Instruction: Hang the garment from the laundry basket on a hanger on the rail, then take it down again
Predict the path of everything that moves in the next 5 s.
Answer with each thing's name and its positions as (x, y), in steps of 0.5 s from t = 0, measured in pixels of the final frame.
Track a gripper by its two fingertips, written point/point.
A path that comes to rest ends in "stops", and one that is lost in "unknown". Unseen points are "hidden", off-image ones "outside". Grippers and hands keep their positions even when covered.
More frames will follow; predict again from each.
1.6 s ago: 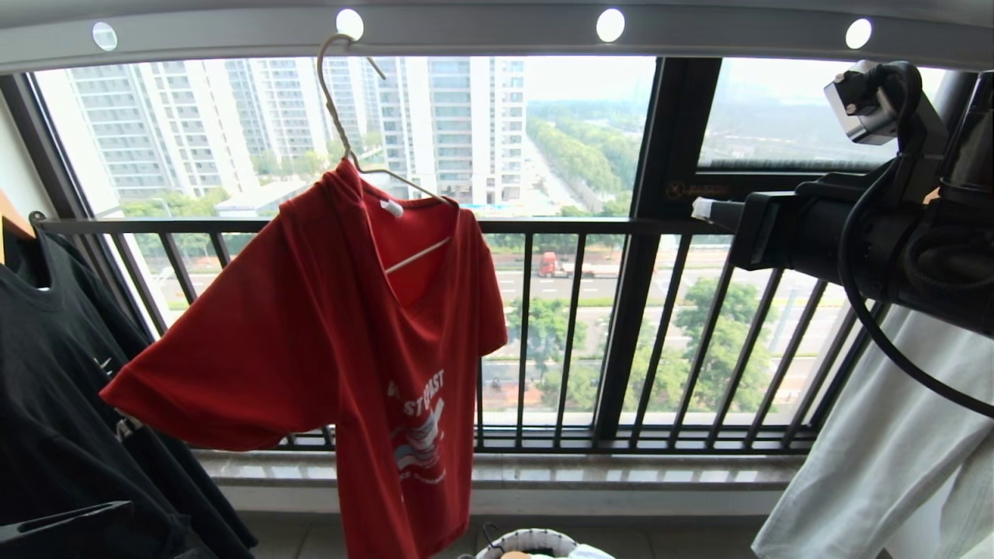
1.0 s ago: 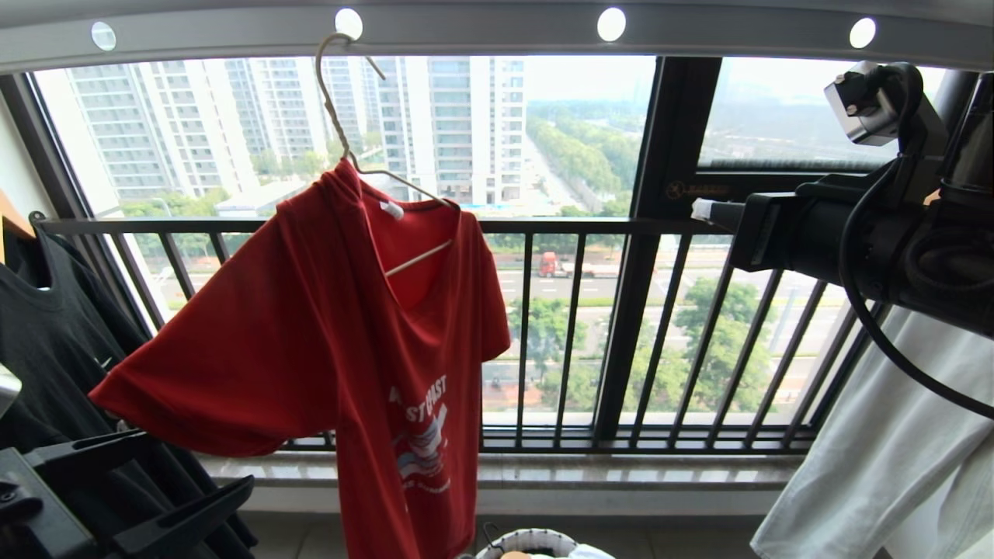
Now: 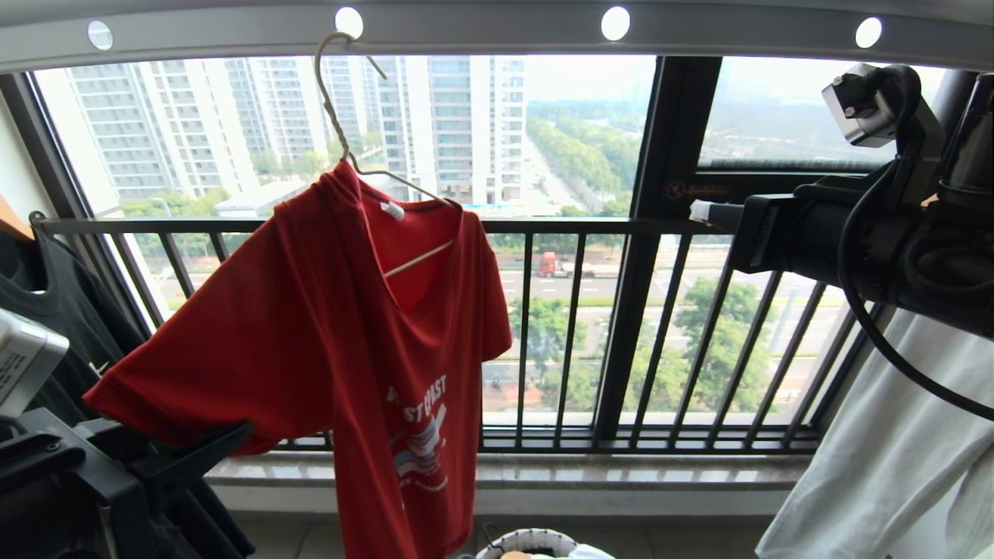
red printed T-shirt: (340, 363) (323, 371) (307, 379) (292, 384) (276, 388) (281, 386) (275, 382) (273, 382) (276, 383) (270, 382) (265, 382)
thin wire hanger: (306, 236) (298, 242) (290, 248) (274, 248) (273, 248) (281, 243) stops
robot's left gripper: (213, 398)/(252, 418) (218, 431)/(221, 433) (160, 499)/(164, 500) (146, 534)/(150, 536) (121, 516)/(125, 518) (103, 503)/(107, 504) (102, 499)/(106, 500) (102, 498)/(105, 500) stops
robot's right gripper: (701, 208)/(703, 208) (700, 210)/(702, 209) (696, 213)/(698, 213) (695, 215)/(696, 215) (673, 238)/(674, 238) (618, 206)/(620, 205) (456, 155)/(490, 144) (301, 149)/(405, 116) (236, 164)/(359, 114) (218, 186)/(346, 129) (232, 189)/(354, 134)

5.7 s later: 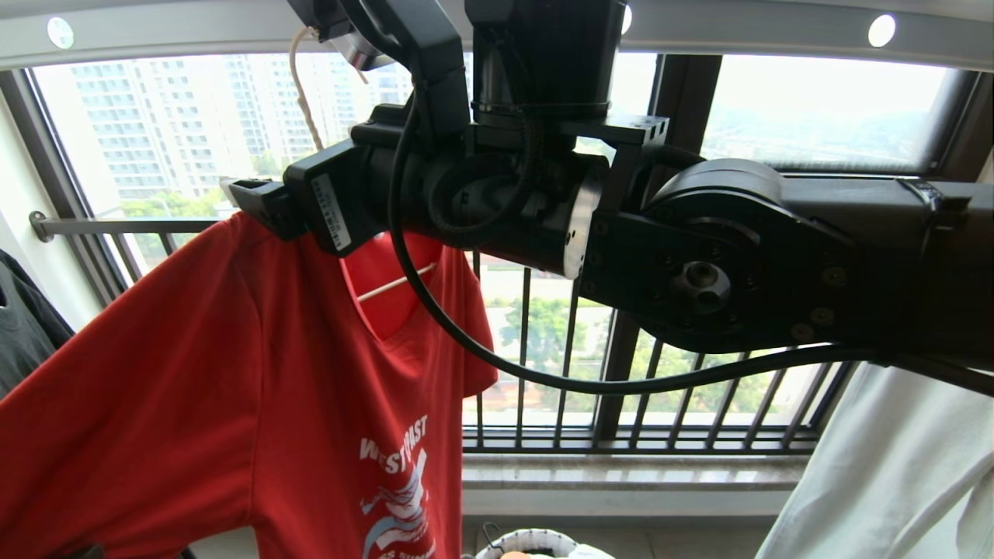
red printed T-shirt: (267, 388) (267, 390) (258, 388) (257, 386) (267, 383) (265, 378) (260, 374) (262, 374) (255, 372) (248, 368) (242, 364)
thin wire hanger: (275, 244) (270, 245) (269, 244) (270, 243) (269, 237) (266, 231) (264, 227) (263, 226) (262, 223) (264, 215) (267, 206)
robot's left gripper: (101, 535)/(102, 539) (101, 543)/(103, 546) (95, 550)/(96, 555) (86, 534)/(88, 537) (50, 489)/(53, 490) (9, 463)/(13, 464) (6, 459)/(10, 460) (3, 459)/(7, 461) outside outside outside
robot's right gripper: (229, 181)/(354, 128) (255, 173)/(319, 144) (268, 168)/(271, 167) (300, 159)/(302, 158) (346, 140)/(349, 139) (380, 172)/(381, 171) (356, 211)/(405, 180) (340, 210)/(402, 171) (367, 189)/(369, 187) (360, 189)/(362, 188) (383, 183)/(385, 181)

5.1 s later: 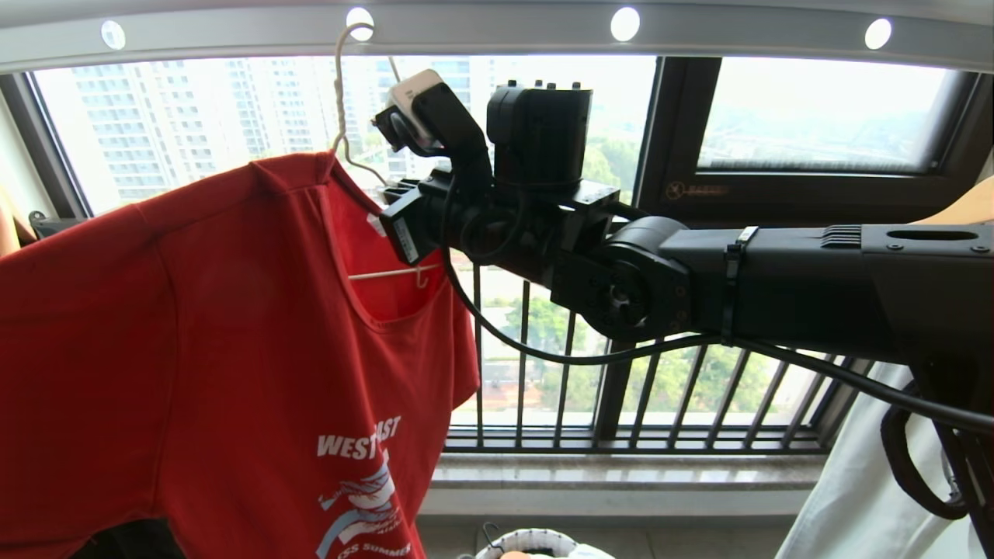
red printed T-shirt: (241, 363) (243, 371) (256, 388) (260, 392) (255, 396) (247, 384) (249, 376) (278, 386) (306, 402) (323, 398) (285, 405)
thin wire hanger: (267, 205) (276, 208) (289, 220) (288, 226) (283, 222) (283, 209) (284, 201) (298, 216) (318, 242) (322, 247) (292, 244)
robot's right gripper: (388, 182)/(389, 181) (404, 179)/(406, 177) (414, 175)/(416, 174) (415, 176)/(417, 174) (418, 175)/(420, 174) (418, 179)/(420, 178) (418, 179)/(420, 177) (419, 179)/(420, 178) (401, 189)/(436, 166) (406, 224)/(464, 180) (492, 202)/(541, 164)

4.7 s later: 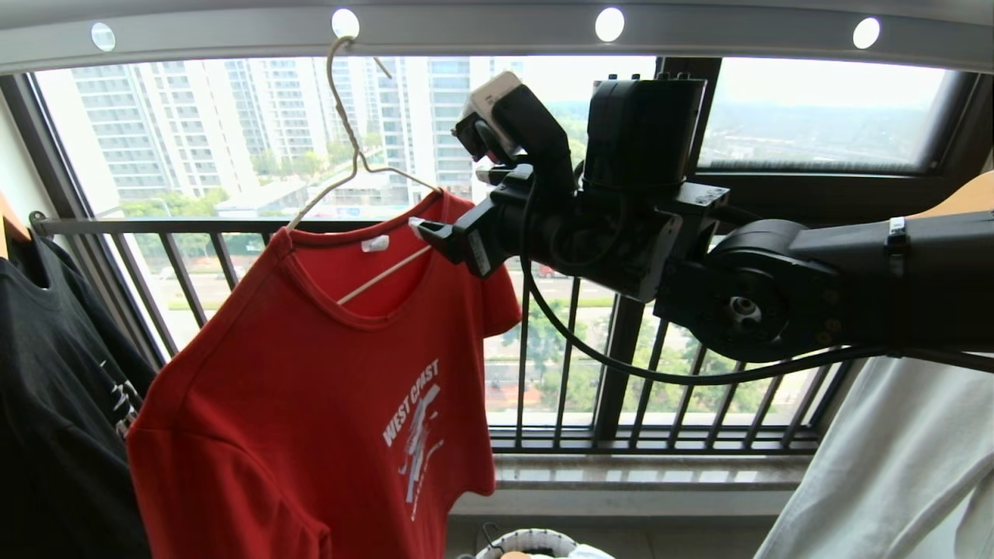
red printed T-shirt: (329, 396) (272, 407) (348, 388) (349, 389) (321, 397) (347, 394) (331, 392) (295, 399) (341, 391) (345, 390) (321, 395)
thin wire hanger: (323, 248) (283, 242) (339, 242) (346, 238) (322, 230) (338, 231) (322, 233) (297, 231) (333, 233) (340, 233) (323, 234)
robot's right gripper: (418, 217)/(483, 169) (554, 200)/(590, 171) (894, 196)/(896, 195) outside outside outside outside stops

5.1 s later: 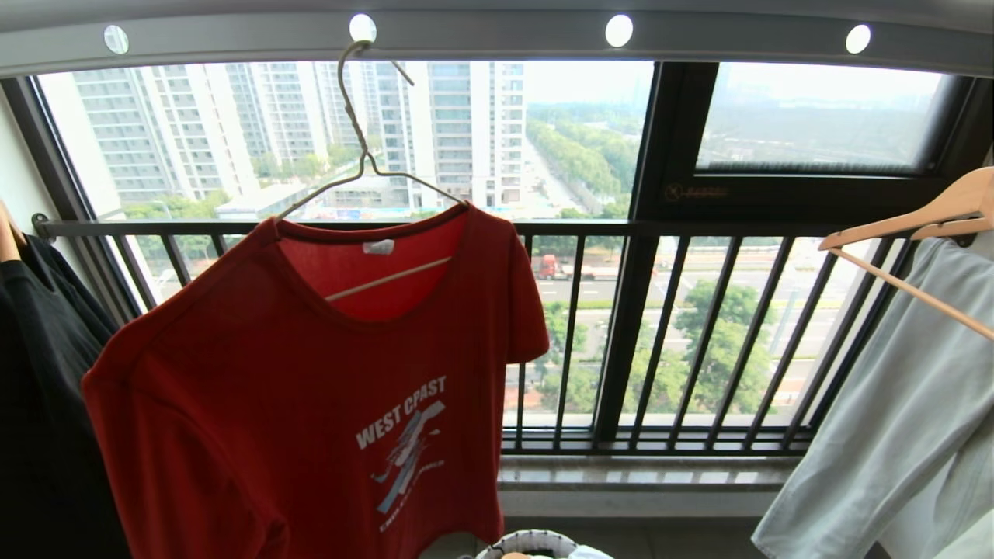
red printed T-shirt: (317, 396) (337, 392) (318, 394) (299, 398) (334, 391) (347, 391) (338, 392) (329, 393) (322, 396) (320, 397) (339, 394)
thin wire hanger: (320, 234) (326, 236) (314, 238) (302, 239) (328, 241) (340, 242) (330, 245) (321, 247) (317, 250) (315, 251) (334, 248)
robot's left gripper: outside outside outside outside outside outside outside outside outside (156, 138)/(160, 136) (225, 135)/(272, 130)

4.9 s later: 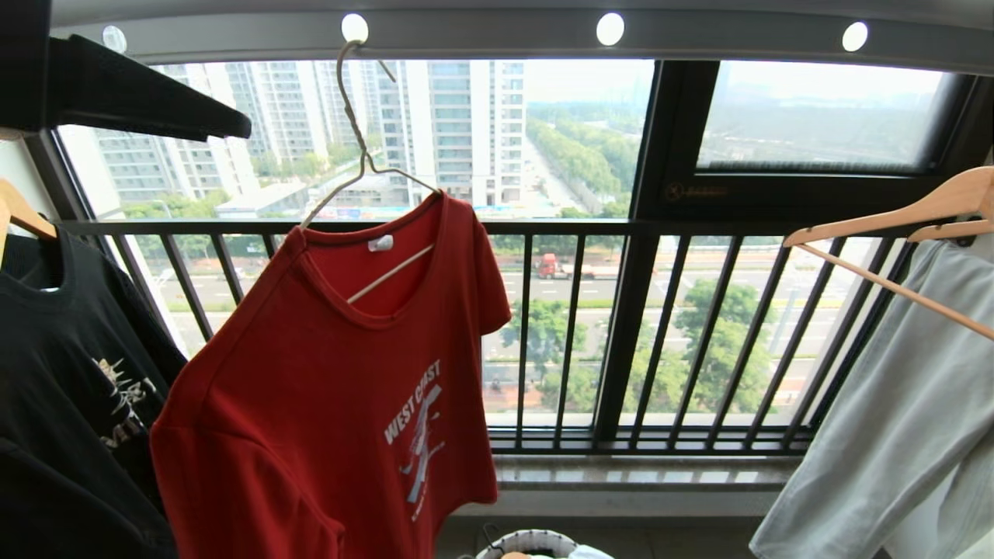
red printed T-shirt: (335, 394) (350, 392) (343, 392) (333, 393) (326, 392) (320, 392) (313, 388) (303, 381) (287, 367) (265, 393) (278, 458)
thin wire hanger: (331, 248) (342, 247) (335, 250) (326, 253) (318, 252) (313, 246) (303, 237) (290, 224) (265, 201) (235, 245) (252, 357)
robot's left gripper: (214, 129)/(253, 123) (264, 156)/(325, 155) (296, 172)/(365, 176) (319, 177)/(395, 187) (351, 179)/(395, 184) (373, 185)/(378, 185) (364, 171)/(369, 172) (356, 161)/(361, 162) (347, 124)/(352, 125) (300, 156)/(306, 156) (312, 286)/(317, 288)

